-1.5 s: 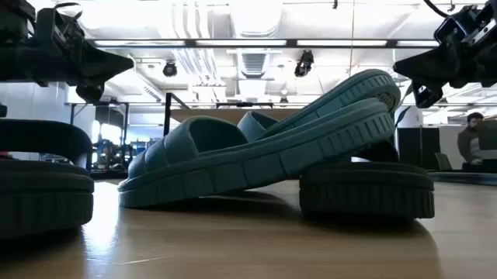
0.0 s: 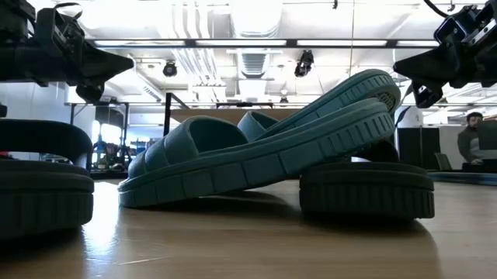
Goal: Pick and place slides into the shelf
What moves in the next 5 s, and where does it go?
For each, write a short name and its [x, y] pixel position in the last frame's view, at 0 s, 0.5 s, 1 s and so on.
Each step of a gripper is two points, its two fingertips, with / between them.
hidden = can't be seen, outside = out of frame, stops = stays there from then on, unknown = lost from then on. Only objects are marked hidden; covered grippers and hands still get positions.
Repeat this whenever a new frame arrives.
teal slide sandal: [309, 130] [309, 130] [309, 130] [309, 130] [309, 130] [309, 130] [309, 130] [309, 130] [309, 130] [310, 131] [313, 120]
robot's right gripper: [393, 70]/[393, 70] [393, 70]/[393, 70] [392, 64]/[392, 64] [389, 24]/[389, 24] outside [416, 36]/[416, 36] [457, 59]/[457, 59] [310, 18]/[310, 18] [254, 77]/[272, 91] [249, 118]/[273, 131] [259, 125]/[260, 126]

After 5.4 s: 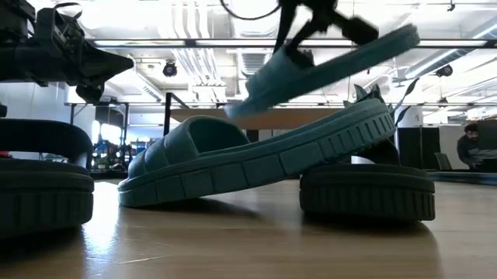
teal slide sandal: [318, 71] [313, 80] [308, 88] [303, 97] stops
robot's left gripper: [133, 72]/[133, 72] [133, 72]/[133, 72] [133, 73]/[133, 72] [133, 73]/[133, 73] [133, 73]/[133, 73] [133, 73]/[133, 73] [133, 73]/[133, 73] [134, 56]/[134, 56] outside [130, 12]/[129, 11] [128, 73]/[128, 48]
robot's right gripper: [277, 56]/[277, 56] [300, 32]/[300, 32] [291, 85]/[291, 85] [290, 99]/[291, 100] [288, 99]/[294, 103] [285, 92]/[296, 99] [253, 72]/[271, 82] [250, 62]/[268, 75] [250, 64]/[269, 76] [234, 49]/[251, 64] outside

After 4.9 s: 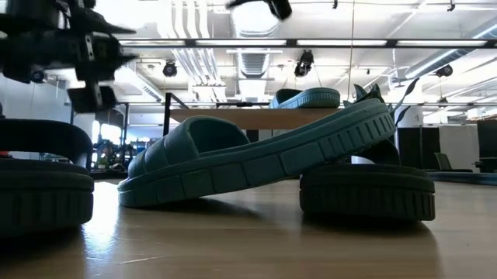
teal slide sandal: [255, 155] [255, 155] [255, 155] [255, 155] [259, 153] [267, 148] [243, 126] [202, 92] [202, 29] [190, 2] [202, 2]
robot's left gripper: [135, 61]/[134, 40] [133, 88]/[135, 60] [135, 116]/[139, 84] [157, 153]/[165, 122] [177, 157]/[184, 126] [195, 135]/[196, 122] [188, 37]/[188, 36] [152, 51]/[152, 51] outside outside outside
robot's right gripper: outside/[226, 3] outside outside outside outside outside outside outside outside outside outside

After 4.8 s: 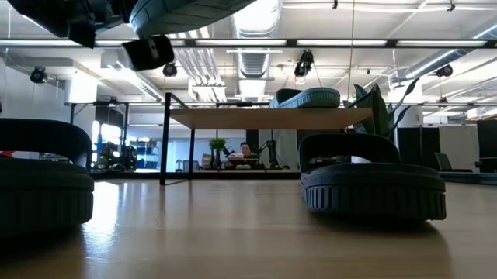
teal slide sandal: [200, 2] [205, 2] [210, 2] [217, 5] [237, 21] [252, 51] [248, 91] [248, 96] stops
robot's left gripper: outside outside outside outside [150, 13]/outside [149, 27]/outside [152, 34]/[143, 1] [154, 31]/outside [174, 23]/[169, 4] [202, 44]/[202, 43] [215, 95]/[215, 95]
robot's right gripper: outside outside outside outside [245, 13]/[246, 13] [266, 54]/[266, 54] [262, 94]/[262, 94] [266, 94]/[277, 91] [257, 45]/[266, 46] [295, 20]/[295, 20] [301, 32]/[301, 32]

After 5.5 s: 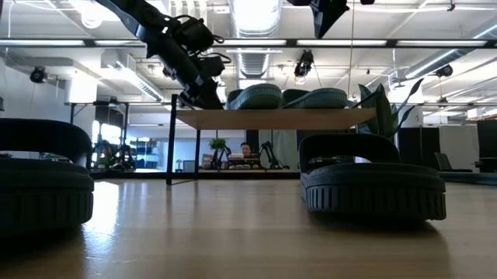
teal slide sandal: [313, 98] [311, 98] [309, 98] [305, 99] [303, 99] [299, 99] [291, 99] stops
wooden shelf with black frame: [276, 131] [276, 131] [274, 131] [268, 131] [264, 131] stops
robot's left gripper: [223, 115]/[223, 115] [229, 112]/[229, 112] [229, 115]/[229, 115] [229, 115]/[229, 115] [227, 116]/[227, 116] [216, 114]/[216, 114] [215, 113]/[215, 113] [225, 114]/[225, 114] [233, 111]/[233, 111] [225, 104]/[225, 104] [245, 79]/[245, 79]
robot's right gripper: [319, 39]/[319, 39] [334, 66]/[334, 66] [366, 97]/[366, 97] [352, 99]/[352, 99] [337, 93]/[337, 93] [321, 109]/[321, 109] [315, 108]/[315, 108] [318, 108]/[318, 108] [323, 108]/[323, 108] [328, 106]/[328, 106] [314, 103]/[314, 103]

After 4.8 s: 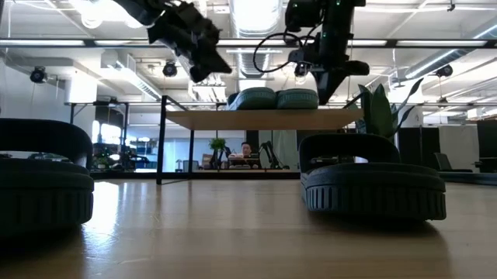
teal slide sandal: [296, 99] [290, 99] [289, 99] [288, 99] [287, 98] stops
teal slide sandal: [252, 98] [247, 98] [244, 99] [242, 100] [238, 99] stops
robot's left gripper: [232, 70]/[232, 70] [251, 91]/[251, 91] [242, 103]/[242, 103] [235, 101]/[235, 101] [229, 102]/[229, 102] [225, 101]/[225, 101] stops
robot's right gripper: [322, 104]/[322, 104] [306, 100]/[306, 100] [297, 95]/[297, 95] [292, 103]/[292, 103] [287, 101]/[287, 101] [286, 100]/[286, 100] [301, 95]/[301, 95] [306, 94]/[306, 94] [288, 94]/[289, 94] [331, 95]/[331, 95] [307, 105]/[307, 105]

